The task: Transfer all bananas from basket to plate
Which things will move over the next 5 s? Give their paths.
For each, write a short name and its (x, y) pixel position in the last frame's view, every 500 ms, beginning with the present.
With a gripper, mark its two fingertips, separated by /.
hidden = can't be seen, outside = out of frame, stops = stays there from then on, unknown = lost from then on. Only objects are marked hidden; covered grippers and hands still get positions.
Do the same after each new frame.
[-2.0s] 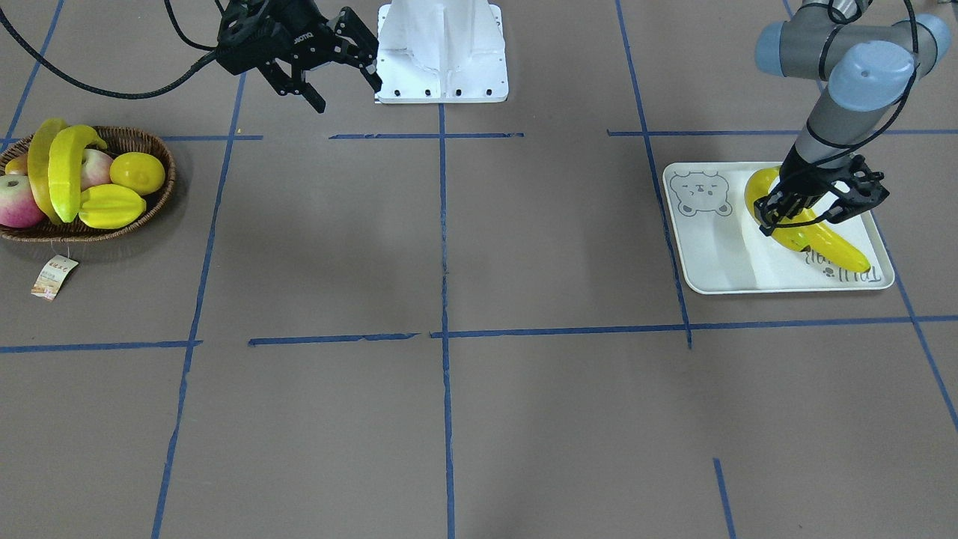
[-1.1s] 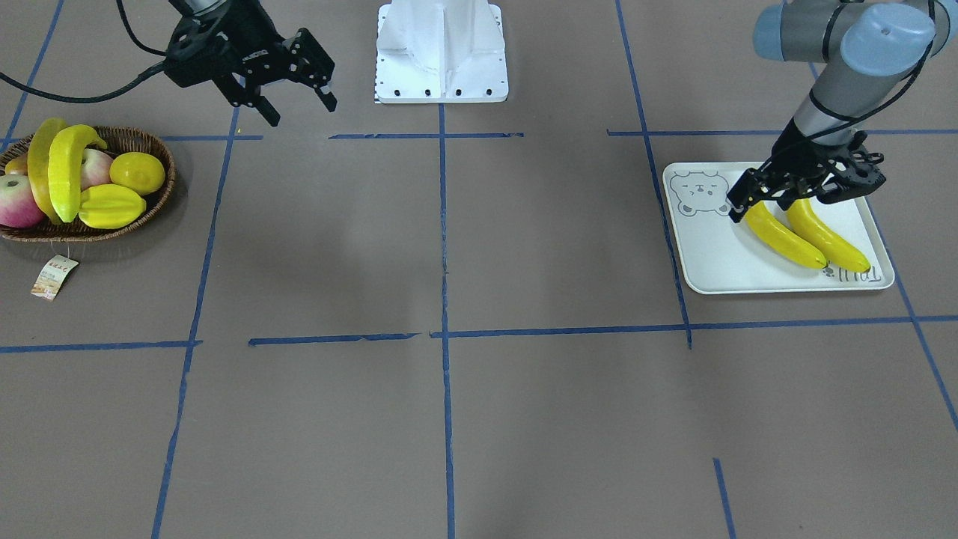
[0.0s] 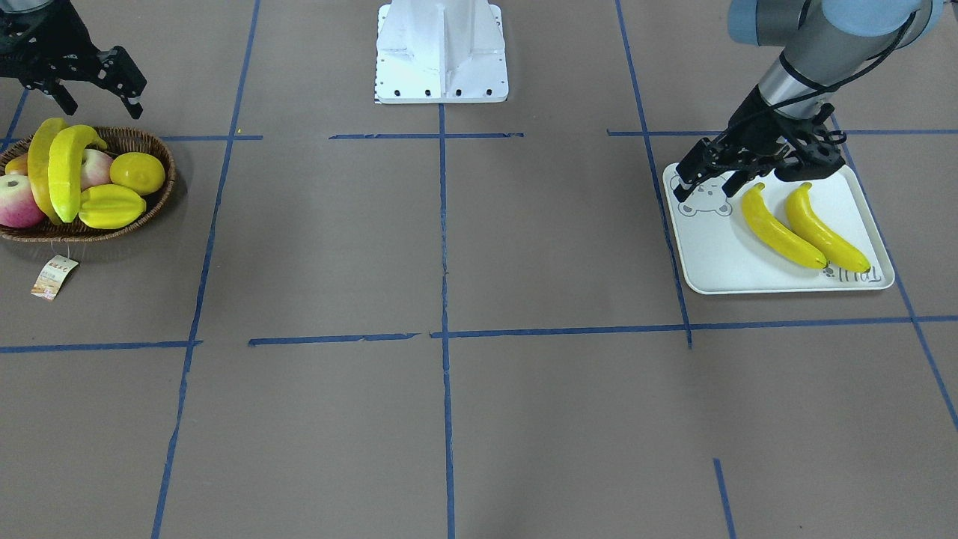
greenish-yellow banana: (67, 171) (67, 171) (67, 171) (67, 171) (67, 171) (75, 168) (91, 162) (108, 155) (180, 159) (323, 173) (370, 161)
robot's left gripper: (723, 194)/(678, 198) (718, 195)/(673, 198) (716, 195)/(671, 198) (715, 194)/(670, 197) (715, 194)/(670, 197) (711, 193)/(667, 196) (710, 195)/(666, 199) (704, 197)/(660, 200) (644, 192)/(596, 187) (559, 162)/(511, 152) (491, 142)/(447, 125)
robot's right gripper: (139, 116)/(78, 113) (105, 126)/(41, 124) (101, 141)/(39, 143) (100, 143)/(41, 144) (97, 144)/(48, 145) (88, 147)/(57, 147) (84, 130)/(61, 131) (92, 99)/(71, 103) (197, 135)/(177, 144) (359, 139)/(340, 148) (428, 121)/(409, 131)

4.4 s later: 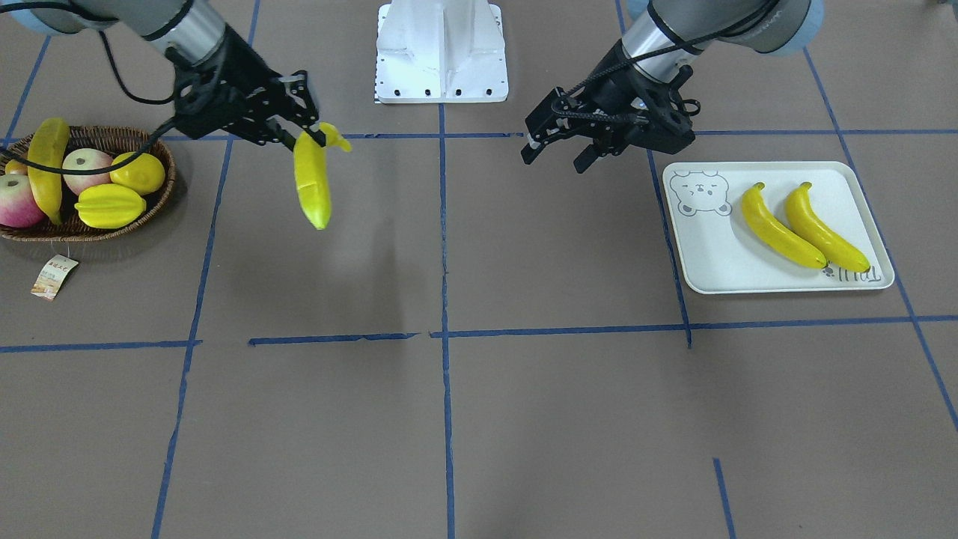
greenish-yellow banana: (313, 175) (359, 164) (406, 153) (432, 146) (435, 146) (438, 145) (470, 164) (559, 185) (664, 204) (717, 219) (718, 226)
robot's left gripper: (576, 170)/(528, 161) (505, 144)/(460, 128) (466, 139)/(421, 122) (452, 146)/(409, 130) (440, 146)/(414, 137) (436, 145)/(419, 139) (456, 162)/(439, 157) (588, 215)/(571, 216) (700, 222)/(684, 227) (722, 226)/(706, 232) (747, 223)/(713, 235)
robot's right gripper: (326, 143)/(306, 152) (422, 125)/(402, 134) (437, 113)/(418, 123) (444, 106)/(425, 116) (445, 105)/(426, 115) (453, 93)/(415, 115) (444, 72)/(395, 102) (400, 88)/(351, 113) (387, 102)/(338, 124) stops

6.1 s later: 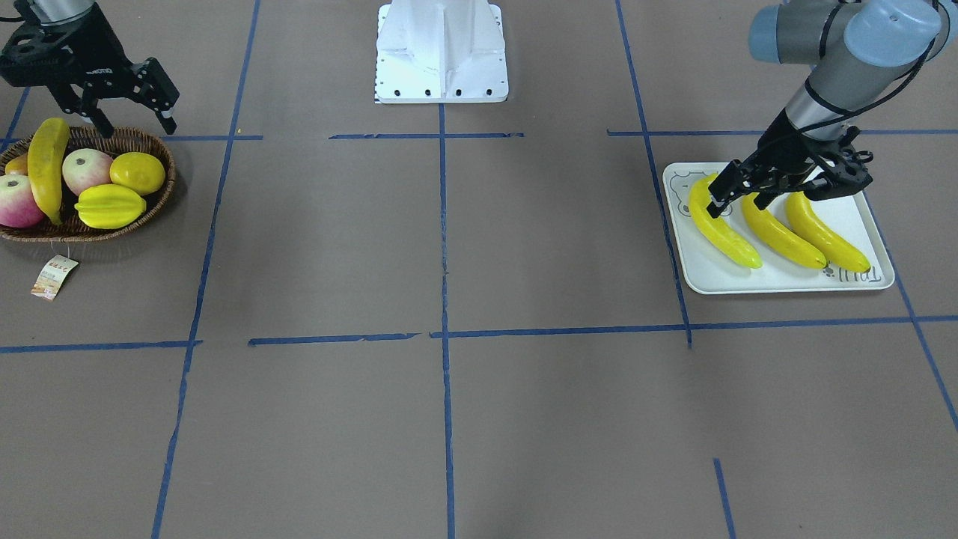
darker yellow banana: (46, 168) (46, 168) (46, 168) (46, 168) (46, 168) (42, 165) (34, 158) (23, 154) (5, 163) (103, 166) (231, 168)
robot's left gripper: (755, 207)/(711, 214) (746, 209)/(703, 216) (735, 210)/(692, 217) (729, 210)/(686, 217) (727, 210)/(685, 217) (728, 211)/(685, 217) (727, 211)/(685, 218) (726, 211)/(684, 218) (717, 212)/(674, 218) (625, 200)/(582, 201) (556, 183)/(514, 173)
robot's right gripper: (172, 132)/(114, 136) (100, 137)/(44, 146) (70, 138)/(15, 146) (60, 138)/(5, 144) (71, 137)/(17, 143) (74, 139)/(30, 145) (65, 138)/(43, 142) (44, 117)/(24, 122) (16, 131)/outside (132, 161)/(112, 175) (301, 154)/(282, 169)

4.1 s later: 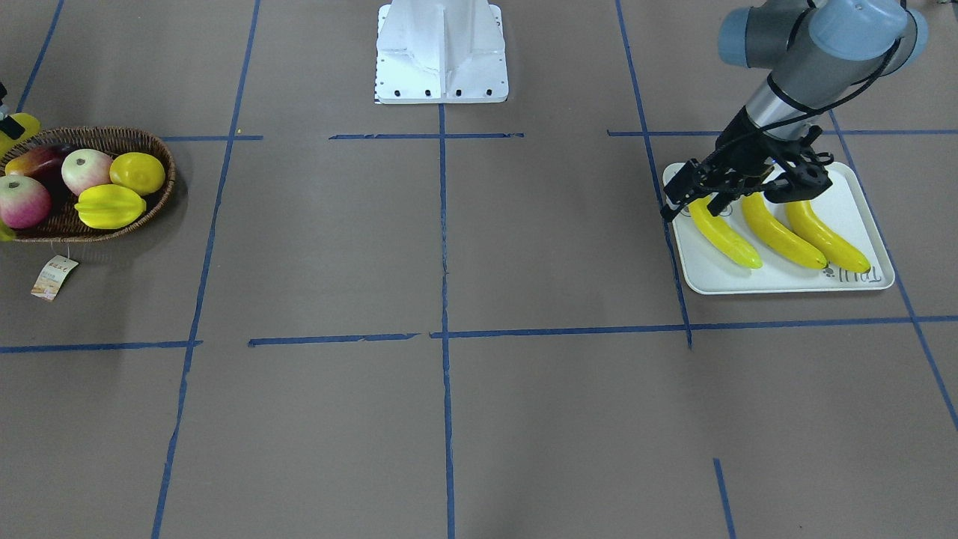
darker yellow banana: (2, 165) (129, 167) (257, 169) (385, 170) (416, 161) (422, 157) (424, 154) (424, 152) (440, 156) (486, 175) (596, 197)
robot's left gripper: (706, 213)/(663, 218) (608, 196)/(564, 194) (543, 180)/(502, 169) (483, 169)/(441, 154) (462, 164)/(418, 149) (442, 153)/(397, 137) (430, 146)/(389, 131) (419, 145)/(393, 136) (416, 147)/(400, 141) (456, 167)/(441, 164) (591, 210)/(577, 209)
robot's right gripper: (26, 139)/(5, 149) (169, 161)/(149, 175) (330, 151)/(311, 166) (407, 131)/(388, 145) (427, 117)/(408, 132) (431, 113)/(412, 128) (432, 112)/(413, 128) (432, 111)/(413, 127) (436, 99)/(392, 134) (428, 96)/(383, 131) (413, 100)/(368, 134)

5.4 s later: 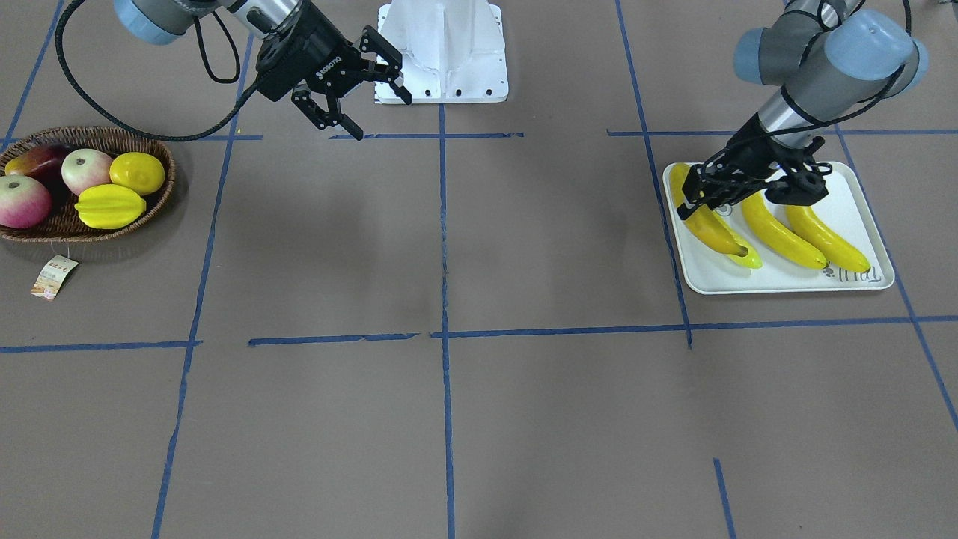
darker yellow banana: (704, 216) (727, 218) (751, 220) (751, 226) stops
robot's left gripper: (690, 217)/(676, 216) (732, 215)/(718, 215) (746, 222)/(732, 223) (756, 218)/(730, 221) (770, 212)/(728, 213) (872, 218)/(822, 214) outside/(932, 196) outside/(949, 169) outside/(942, 157) stops
robot's right gripper: (410, 103)/(365, 136) (409, 106)/(364, 138) (409, 107)/(364, 139) (406, 108)/(361, 140) (362, 133)/(315, 160) (227, 188)/(166, 207) (58, 222)/outside outside outside outside outside

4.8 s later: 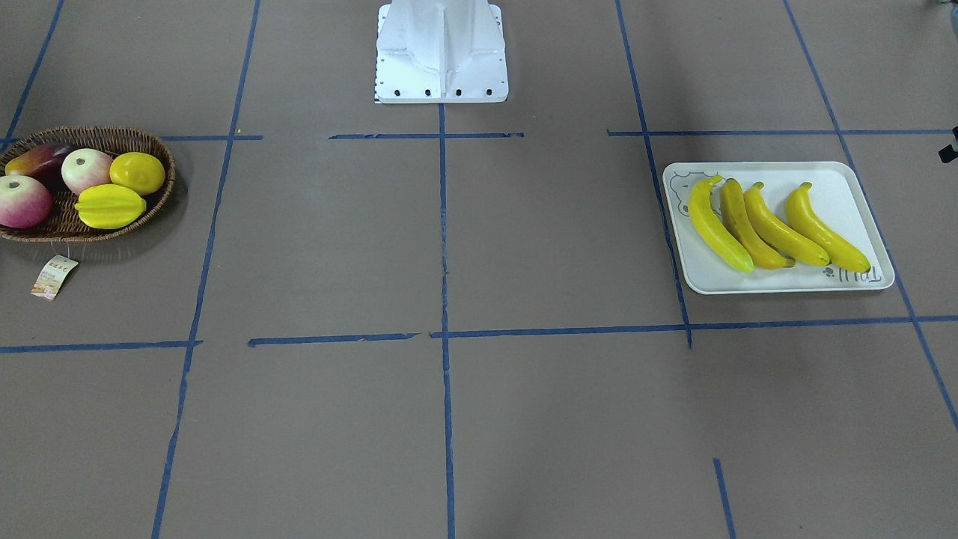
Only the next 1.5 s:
robot's left gripper: outside/(942, 160) outside/(944, 161) outside outside

